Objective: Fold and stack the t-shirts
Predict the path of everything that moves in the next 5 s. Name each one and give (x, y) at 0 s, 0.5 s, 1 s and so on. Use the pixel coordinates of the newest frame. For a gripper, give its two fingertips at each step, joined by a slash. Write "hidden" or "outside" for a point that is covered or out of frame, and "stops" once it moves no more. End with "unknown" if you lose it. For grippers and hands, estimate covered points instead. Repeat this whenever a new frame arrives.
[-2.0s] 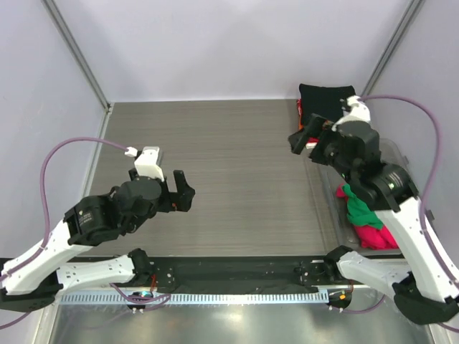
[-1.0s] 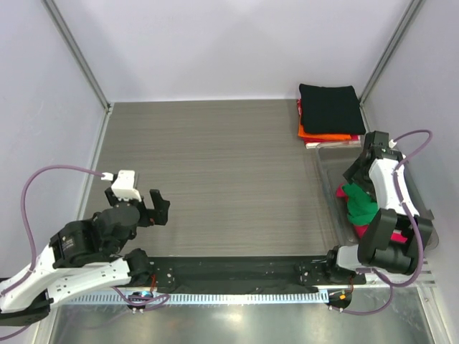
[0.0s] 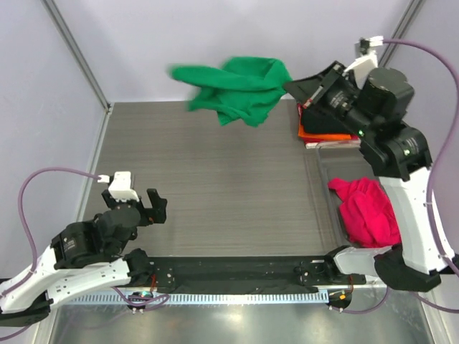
green t-shirt: (239, 88) (231, 228) (231, 229) (231, 229) (230, 228) (224, 224) (218, 226) stops
robot's left gripper: (138, 199)/(167, 199) (126, 202)/(154, 197) (159, 203)/(186, 203) (157, 225)/(174, 215) (173, 223)/(179, 219) (150, 161)/(151, 160) (136, 195)/(153, 177) (160, 209)/(175, 201) (169, 212)/(184, 207) (169, 213)/(176, 211) (168, 202)/(168, 202)
robot's right gripper: (286, 84)/(286, 85) (285, 162)/(309, 173) (270, 194)/(293, 200) (266, 207)/(289, 213) (265, 214)/(288, 219) (265, 216)/(289, 221) (265, 213)/(289, 218) (252, 222)/(276, 223) (253, 221)/(277, 222) (254, 222)/(278, 224) (246, 228)/(270, 227)

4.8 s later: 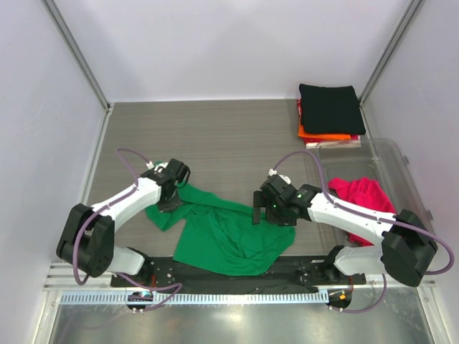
green t-shirt: (218, 226) (219, 226) (223, 198) (225, 180) (225, 179) (225, 179) (218, 172) (219, 180) (232, 192) (226, 199) (222, 202)
robot's left gripper: (170, 210)/(170, 210) (154, 193)/(154, 193) (140, 197)/(140, 197) (146, 197)/(146, 197) (147, 195)/(147, 195) (147, 195)/(147, 195) (136, 171)/(136, 171) (96, 139)/(97, 139) (44, 142)/(44, 142) (127, 103)/(127, 103) (129, 158)/(151, 148)
robot's right gripper: (253, 223)/(277, 224) (216, 245)/(239, 239) (235, 197)/(258, 194) (219, 201)/(243, 191) (232, 224)/(253, 217) (238, 221)/(240, 221) (244, 181)/(244, 181) (341, 135)/(341, 135) (422, 135)/(422, 135) (293, 82)/(294, 82) (259, 144)/(283, 140)

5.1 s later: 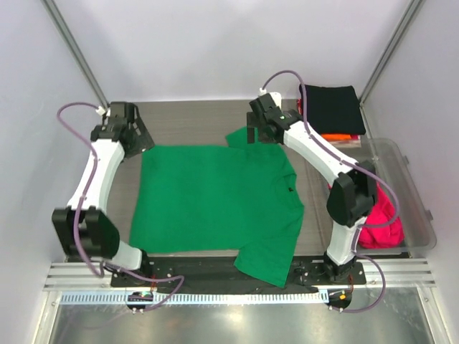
green t-shirt: (222, 201) (223, 201) (223, 196) (222, 173) (222, 173) (222, 173) (222, 173) (222, 173) (222, 172) (219, 169) (219, 157)
robot's left gripper: (125, 160)/(148, 148) (141, 181)/(161, 171) (149, 168)/(167, 159) (153, 149)/(170, 140) (130, 176)/(149, 161) (134, 224)/(145, 208) (136, 218)/(141, 208) (138, 212)/(138, 212) (139, 210)/(139, 210) (137, 203)/(137, 203) (136, 187)/(136, 187)
robot's right gripper: (255, 140)/(280, 139) (246, 155)/(269, 157) (249, 139)/(269, 144) (249, 122)/(267, 128) (252, 121)/(274, 125) (275, 205)/(296, 211) (279, 220)/(300, 229) (274, 233)/(293, 240) (275, 240)/(275, 240) (275, 214)/(275, 214) (277, 165)/(277, 165)

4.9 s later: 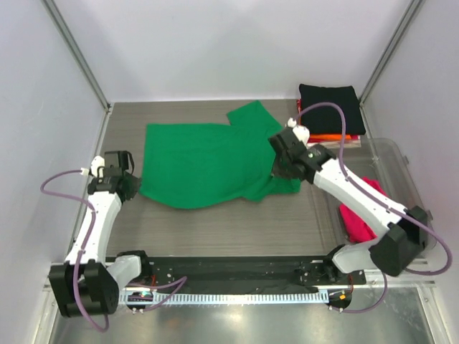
green t-shirt: (219, 158) (219, 154) (221, 153) (221, 153) (221, 153) (221, 153) (221, 144) (222, 167) (222, 177) stops
robot's left gripper: (136, 188)/(136, 188) (138, 177)/(138, 177) (140, 173)/(140, 173) (130, 170)/(145, 154) (137, 203)/(151, 187) (140, 200)/(151, 184) (145, 177)/(145, 177) (138, 198)/(138, 198) (137, 210)/(138, 209) (126, 203)/(137, 182) (126, 197)/(144, 182)
robot's right gripper: (277, 172)/(277, 172) (275, 147)/(275, 147) (275, 139)/(275, 139) (269, 133)/(287, 137) (282, 179)/(298, 183) (287, 180)/(299, 184) (293, 171)/(293, 171) (299, 186)/(299, 186) (296, 205)/(306, 210) (286, 167)/(301, 174) (257, 117)/(270, 120)

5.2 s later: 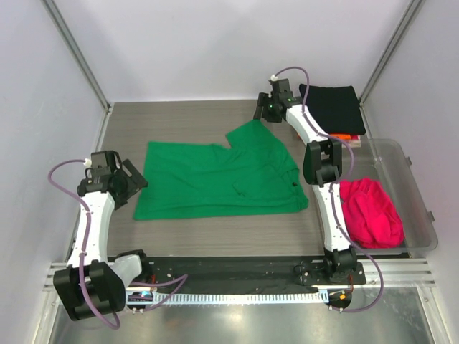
green t-shirt: (222, 178) (222, 178) (222, 178) (222, 178) (222, 178) (222, 178) (221, 178) (220, 184) (221, 190) stops
robot's left gripper: (128, 200)/(146, 185) (129, 200)/(146, 185) (134, 157)/(146, 146) (145, 146)/(153, 138) (153, 143)/(154, 142) (152, 144)/(152, 144) (148, 145)/(148, 145) (142, 160)/(142, 160) (141, 165)/(141, 165) (124, 180)/(137, 168) (157, 165)/(171, 159)
robot's right gripper: (254, 118)/(266, 120) (252, 123)/(257, 123) (254, 124)/(254, 124) (256, 125)/(256, 125) (256, 127)/(256, 127) (260, 117)/(260, 117) (266, 130)/(266, 130) (274, 153)/(274, 153) (282, 177)/(282, 177) (284, 193)/(301, 198) (267, 190)/(282, 196)

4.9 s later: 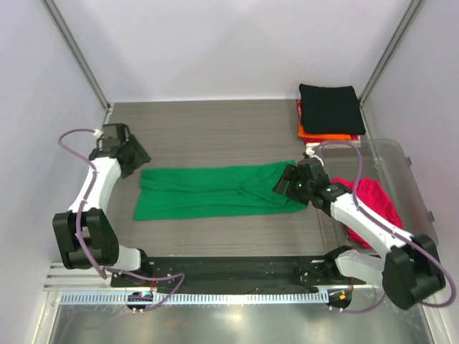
green t-shirt: (222, 191) (222, 191) (222, 191) (222, 191) (219, 191) (205, 182) (224, 179) stops
robot's left gripper: (135, 171)/(148, 161) (166, 181)/(179, 176) (160, 191)/(173, 186) (149, 190)/(162, 184) (161, 193)/(171, 189) (178, 209)/(188, 204) (232, 223)/(243, 217) (221, 199)/(239, 193) (188, 232)/(204, 225) (192, 248)/(206, 242) (200, 249)/(207, 246)
robot's right gripper: (274, 189)/(290, 195) (264, 188)/(278, 195) (265, 188)/(279, 195) (266, 196)/(280, 203) (265, 199)/(278, 206) (238, 140)/(250, 145) (225, 119)/(237, 125) (235, 124)/(249, 130) (250, 181)/(266, 184) (258, 233)/(270, 237) (255, 240)/(257, 240)

